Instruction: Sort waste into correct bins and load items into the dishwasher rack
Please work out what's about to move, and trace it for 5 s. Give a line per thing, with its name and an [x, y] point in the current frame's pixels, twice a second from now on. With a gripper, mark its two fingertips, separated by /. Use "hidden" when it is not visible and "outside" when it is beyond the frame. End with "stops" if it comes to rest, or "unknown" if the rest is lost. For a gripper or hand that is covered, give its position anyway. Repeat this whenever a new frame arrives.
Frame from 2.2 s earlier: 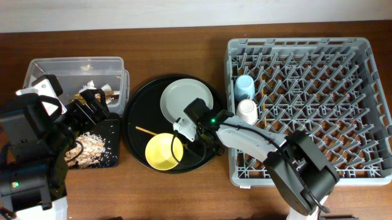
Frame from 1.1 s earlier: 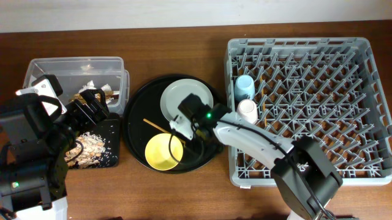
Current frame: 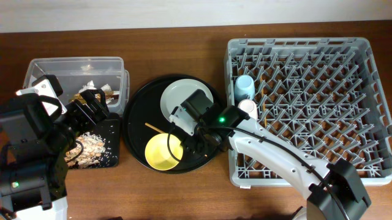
yellow bowl: [164, 152] hidden hidden [179, 120] [251, 77] [275, 61] [266, 62] [266, 71] stops
wooden chopstick: [176, 139] [176, 139] [176, 139] [178, 137] [178, 137] [178, 137] [178, 137] [178, 137] [178, 137] [180, 134] [183, 129]
right gripper: [188, 150]/[198, 142] [166, 158]/[175, 149] [154, 157]/[162, 148] [179, 126]/[183, 119] [256, 77]/[259, 78] [285, 54]/[288, 61] [284, 49]/[287, 61] [312, 40]/[313, 51] [241, 99]/[246, 98] [182, 141]/[189, 132] [185, 135]/[191, 127]

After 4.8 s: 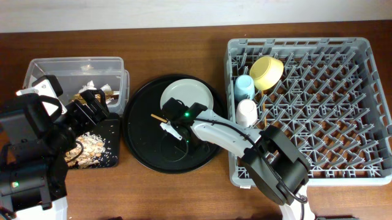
wooden chopstick: [183, 129] [183, 129] [183, 129] [175, 136] [236, 120] [291, 124] [287, 121] [282, 121] stops
pale grey plate: [187, 103] [187, 103] [187, 103] [188, 102] [188, 102] [188, 102] [188, 102] [188, 102] [187, 104] [183, 113] [183, 114]
right gripper: [182, 135]/[189, 126] [189, 136]/[195, 128] [195, 136]/[200, 131] [186, 141]/[193, 137] [239, 128]/[244, 126] [289, 129]/[295, 128] [276, 118]/[281, 114] [238, 104]/[242, 96] [183, 126]/[192, 119] [177, 136]/[186, 133] [204, 114]/[211, 111]

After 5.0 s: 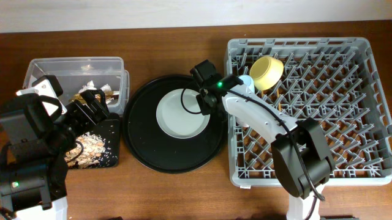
pale grey plate: [183, 114] [180, 114] [178, 118] [210, 100] [264, 100] [284, 109] stops
right gripper: [204, 114]/[211, 111] [199, 119]/[207, 115] [196, 120]/[203, 118] [231, 109]/[236, 104] [261, 106]/[267, 102] [257, 109]/[264, 106] [242, 108]/[250, 106] [228, 107]/[236, 106] [226, 108]/[233, 106] [219, 94]/[219, 77] [234, 82]/[233, 62]

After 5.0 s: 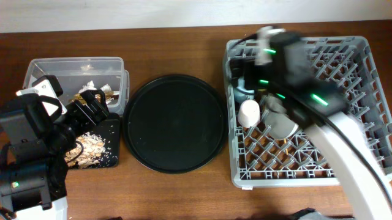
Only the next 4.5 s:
left gripper: [108, 113]/[98, 123] [108, 113]/[98, 123] [108, 113]/[98, 123] [109, 117]/[99, 126] [112, 134]/[102, 144] [91, 131]/[125, 130] [99, 141]/[134, 142] stops
right gripper: [234, 82]/[233, 62] [309, 129]/[350, 133] [274, 134]/[309, 128] stops

